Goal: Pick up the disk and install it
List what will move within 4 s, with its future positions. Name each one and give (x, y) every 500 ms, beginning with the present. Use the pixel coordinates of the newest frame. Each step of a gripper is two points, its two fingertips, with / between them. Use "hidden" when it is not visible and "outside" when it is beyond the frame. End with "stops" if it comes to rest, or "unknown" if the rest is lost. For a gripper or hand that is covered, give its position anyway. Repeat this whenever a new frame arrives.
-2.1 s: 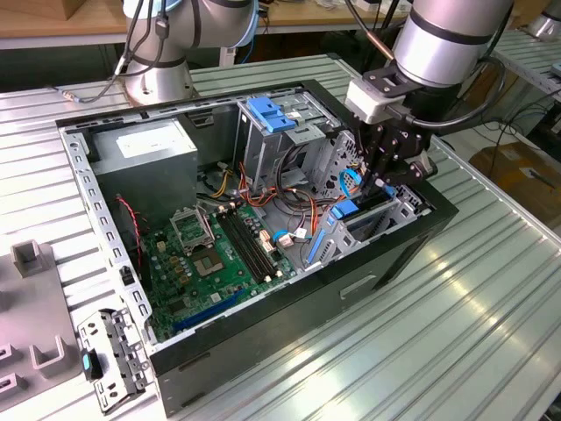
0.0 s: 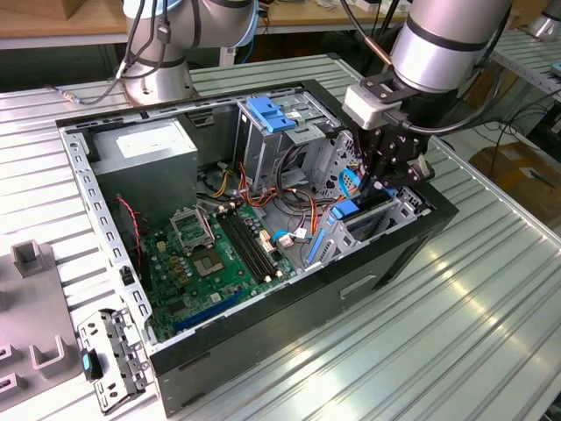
gripper: (369, 187)/(372, 190) (367, 191)/(370, 194) (367, 193)/(370, 197) (371, 183)/(377, 190) (377, 175)/(384, 182) (379, 180)/(379, 180) stops

